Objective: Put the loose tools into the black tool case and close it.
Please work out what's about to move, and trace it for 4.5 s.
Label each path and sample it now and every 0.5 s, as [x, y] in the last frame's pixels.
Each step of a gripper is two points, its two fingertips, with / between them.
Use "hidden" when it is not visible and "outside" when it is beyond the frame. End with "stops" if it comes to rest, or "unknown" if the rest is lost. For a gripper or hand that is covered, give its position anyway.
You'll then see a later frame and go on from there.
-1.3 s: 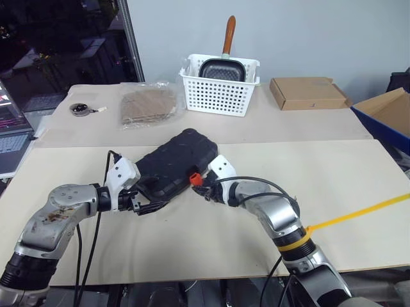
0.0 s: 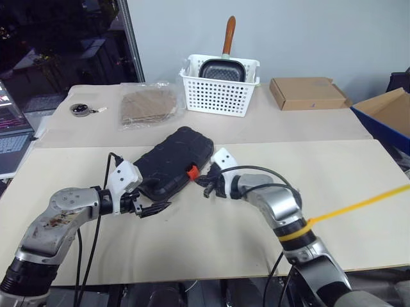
black tool case with orange latch: [172, 164] [170, 163] [169, 163] [165, 162] stops
left gripper: [172, 203]/[160, 180] [171, 201]/[159, 178] [172, 199]/[159, 177] [171, 198]/[158, 176] [171, 197]/[159, 176] [170, 196]/[157, 176] [170, 196]/[157, 176] [170, 196]/[156, 177] [170, 195]/[156, 175] [168, 190]/[151, 171]
right gripper: [193, 180]/[195, 178] [192, 180]/[193, 178] [189, 178]/[191, 176] [182, 171]/[184, 169] [177, 162]/[179, 160] [179, 161]/[181, 159] [179, 161]/[182, 160] [179, 163]/[181, 161] [181, 164]/[184, 161] [206, 176]/[214, 164]

